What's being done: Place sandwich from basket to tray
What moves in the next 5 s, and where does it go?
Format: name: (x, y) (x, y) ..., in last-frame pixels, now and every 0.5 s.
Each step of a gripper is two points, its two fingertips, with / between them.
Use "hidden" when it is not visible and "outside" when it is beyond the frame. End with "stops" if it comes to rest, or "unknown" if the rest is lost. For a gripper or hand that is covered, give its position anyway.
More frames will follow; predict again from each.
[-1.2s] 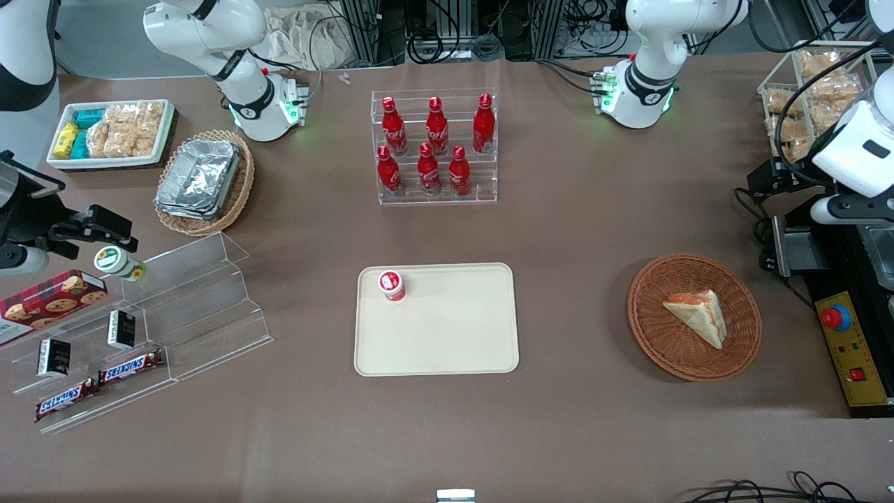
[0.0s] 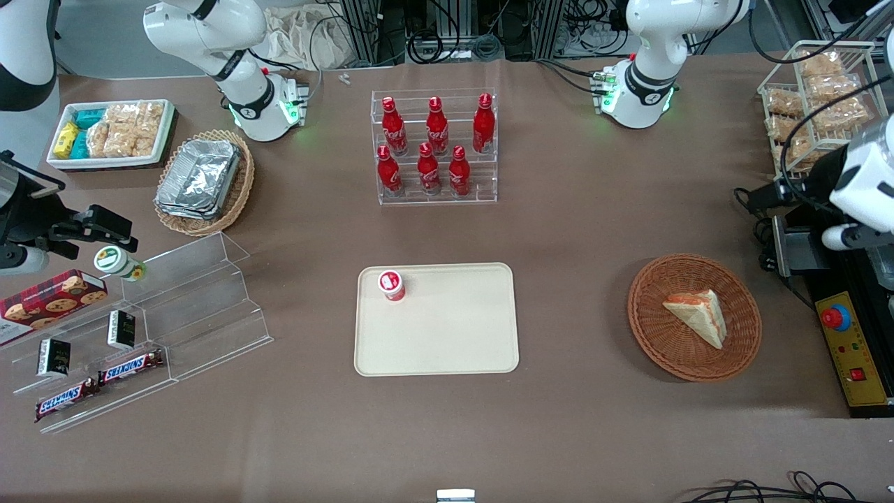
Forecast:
triangular sandwich: (700, 314) (700, 314) (700, 314) (700, 314) (704, 310) (720, 290) (699, 273) (612, 295) (524, 317) (496, 327) (493, 331)
gripper: (749, 212)/(803, 204) (727, 270)/(764, 248) (701, 318)/(724, 289) (696, 322)/(716, 294) (695, 322)/(707, 302) (718, 289)/(728, 280) (694, 262)/(704, 260) (587, 260)/(597, 261) (501, 294)/(510, 295) (488, 320)/(499, 320) (485, 333)/(523, 332)

